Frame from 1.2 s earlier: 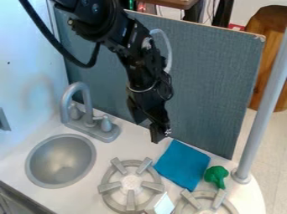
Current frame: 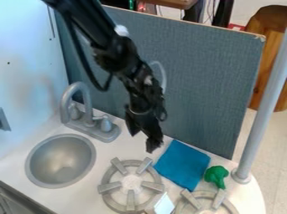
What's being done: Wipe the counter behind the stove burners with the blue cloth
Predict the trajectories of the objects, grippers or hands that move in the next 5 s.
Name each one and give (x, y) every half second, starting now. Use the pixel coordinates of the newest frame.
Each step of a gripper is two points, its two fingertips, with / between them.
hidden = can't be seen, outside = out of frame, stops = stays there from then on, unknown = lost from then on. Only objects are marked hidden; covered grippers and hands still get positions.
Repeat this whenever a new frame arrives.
blue cloth: (182, 164) (182, 164) (182, 164) (182, 164) (182, 164) (168, 155) (161, 149) (157, 145) (146, 142) (135, 138) (132, 138)
black robot gripper: (133, 135)/(149, 152) (151, 151)/(168, 165) (166, 157)/(183, 172) (171, 159)/(187, 176) (170, 160)/(187, 177) (156, 151)/(173, 166) (149, 147)/(167, 159) (147, 144)/(166, 154) (135, 143)/(154, 151) (123, 140)/(142, 147) (119, 140)/(138, 147)

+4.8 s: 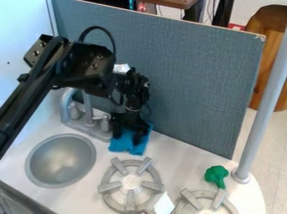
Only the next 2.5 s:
blue cloth: (130, 136) (137, 141) (154, 149) (171, 157) (175, 160) (177, 161)
black robot gripper: (117, 138)/(136, 145) (125, 144)/(143, 151) (141, 150)/(159, 159) (157, 156)/(175, 167) (160, 149)/(180, 160) (160, 142)/(181, 152)

